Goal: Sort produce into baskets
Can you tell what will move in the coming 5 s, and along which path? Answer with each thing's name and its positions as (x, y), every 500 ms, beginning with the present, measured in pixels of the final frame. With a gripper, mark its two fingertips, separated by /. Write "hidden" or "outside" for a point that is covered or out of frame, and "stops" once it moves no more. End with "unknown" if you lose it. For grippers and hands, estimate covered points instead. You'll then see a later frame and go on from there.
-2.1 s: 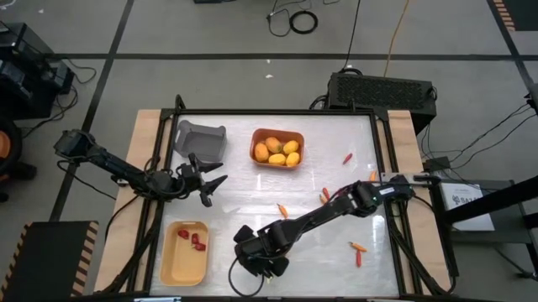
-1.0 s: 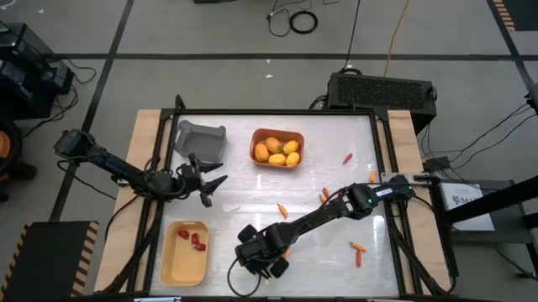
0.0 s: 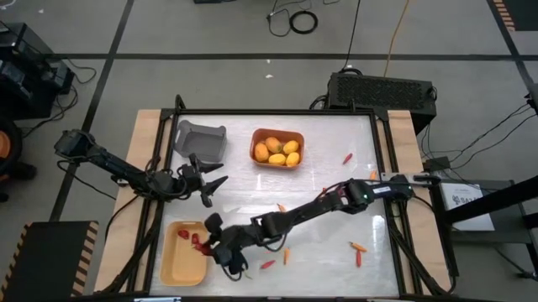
red strawberry: (205, 250) (203, 243) (200, 236) stops
robot's right gripper: (202, 253)/(200, 247) (191, 252)/(189, 246) (190, 250)/(187, 236) (204, 250)/(202, 235) (266, 223)/(266, 209) (299, 195)/(299, 181) (340, 184)/(343, 171) (340, 193)/(340, 180) (344, 199)/(343, 186) (344, 198)/(342, 188) (332, 194)/(331, 188)

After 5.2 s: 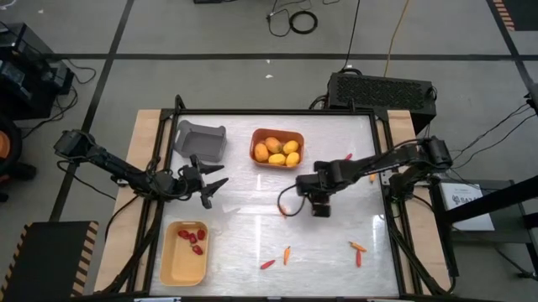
red strawberry: hidden (253, 226) (218, 240) (191, 252) (194, 255) (196, 258) stops
robot's left gripper: (225, 167)/(228, 179) (225, 167)/(228, 179) (225, 167)/(228, 179) (225, 167)/(228, 179) (225, 167)/(228, 179) (225, 167)/(228, 179) (225, 167)/(229, 179) (225, 167)/(228, 179) (247, 188)/(248, 201) (282, 213)/(282, 227) (287, 208)/(286, 221)
robot's right gripper: (314, 197)/(314, 191) (250, 231)/(248, 224) (205, 252)/(204, 245) (186, 247)/(186, 240) (186, 242)/(185, 231) (190, 249)/(188, 234) (235, 244)/(235, 230) (292, 236)/(292, 222) (304, 264)/(306, 250) (306, 272)/(308, 258) (321, 236)/(328, 223)

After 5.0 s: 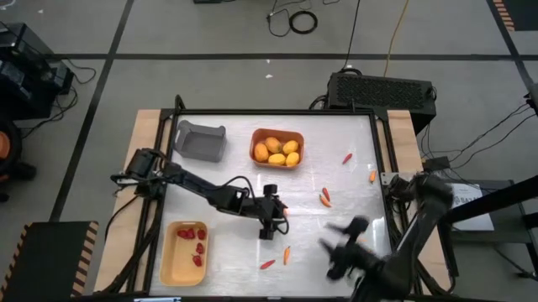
orange chili pepper: (282, 211) (282, 211) (282, 211) (282, 210) (282, 210) hidden hidden hidden hidden hidden (214, 144)
robot's left gripper: (287, 208)/(286, 221) (287, 202)/(285, 214) (287, 206)/(284, 217) (285, 209)/(284, 215) (278, 209)/(277, 211) (244, 179)/(244, 180) (215, 134)/(216, 135) (208, 135)/(213, 138) (222, 140)/(228, 146) (254, 170)/(254, 179) (286, 206)/(284, 217)

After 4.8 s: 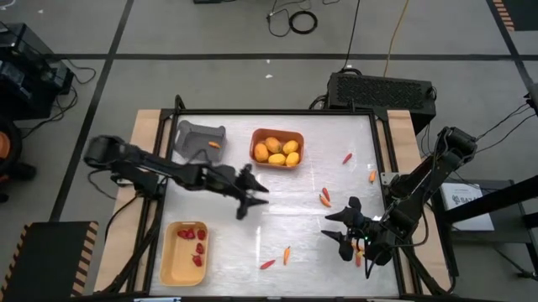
robot's left gripper: (269, 192)/(268, 203) (313, 218)/(310, 228) (325, 200)/(323, 210) (327, 195)/(325, 204) (321, 189)/(319, 198) (320, 194)/(319, 197) (310, 197)/(310, 198) (259, 177)/(259, 178) (216, 152)/(216, 154) (204, 143)/(206, 146) (205, 141)/(209, 150)
robot's right gripper: (321, 231)/(325, 218) (322, 231)/(325, 218) (323, 235)/(325, 222) (323, 234)/(325, 221) (323, 234)/(325, 221) (323, 234)/(325, 221) (323, 234)/(325, 221) (323, 235)/(325, 222) (321, 234)/(324, 221) (312, 218)/(318, 206) (310, 217)/(316, 206)

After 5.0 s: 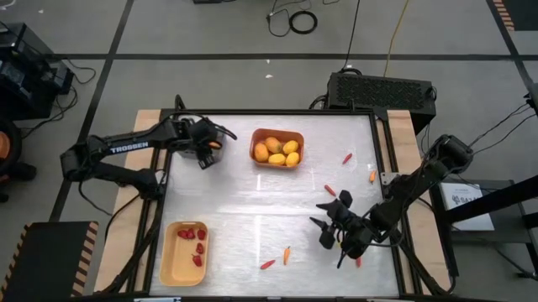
robot's left gripper: (205, 141)/(209, 150) (245, 150)/(248, 159) (295, 178)/(296, 188) (331, 187)/(332, 198) (343, 167)/(347, 176) (343, 155)/(348, 164) (335, 164)/(339, 173) (313, 147)/(315, 157) (266, 112)/(270, 123) (221, 98)/(228, 109) (196, 114)/(204, 124)
robot's right gripper: (310, 217)/(316, 206) (313, 218)/(318, 207) (314, 223)/(319, 212) (322, 230)/(325, 217) (327, 218)/(330, 206) (325, 213)/(329, 201) (326, 198)/(332, 188) (339, 162)/(348, 159) (343, 152)/(354, 150) (341, 153)/(352, 152) (339, 158)/(350, 157)

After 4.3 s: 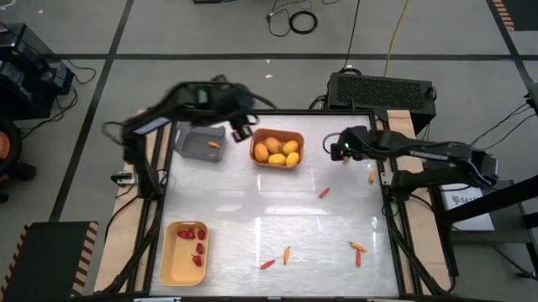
red chili pepper: (347, 159) hidden hidden hidden hidden hidden (289, 194) (285, 202) stops
robot's left gripper: (240, 100)/(246, 112) (199, 104)/(206, 115) (201, 127)/(207, 137) (205, 134)/(211, 143) (207, 136)/(213, 145) (240, 163)/(242, 173) (270, 190)/(268, 198) (284, 196)/(283, 205) (284, 196)/(283, 206) (284, 192)/(284, 200) (284, 196)/(284, 198)
robot's right gripper: (341, 151)/(352, 151) (339, 156)/(350, 156) (342, 160)/(353, 159) (344, 164)/(350, 163) (345, 164)/(345, 164) (310, 179)/(310, 179) (287, 206)/(287, 206) (285, 211)/(285, 211) stops

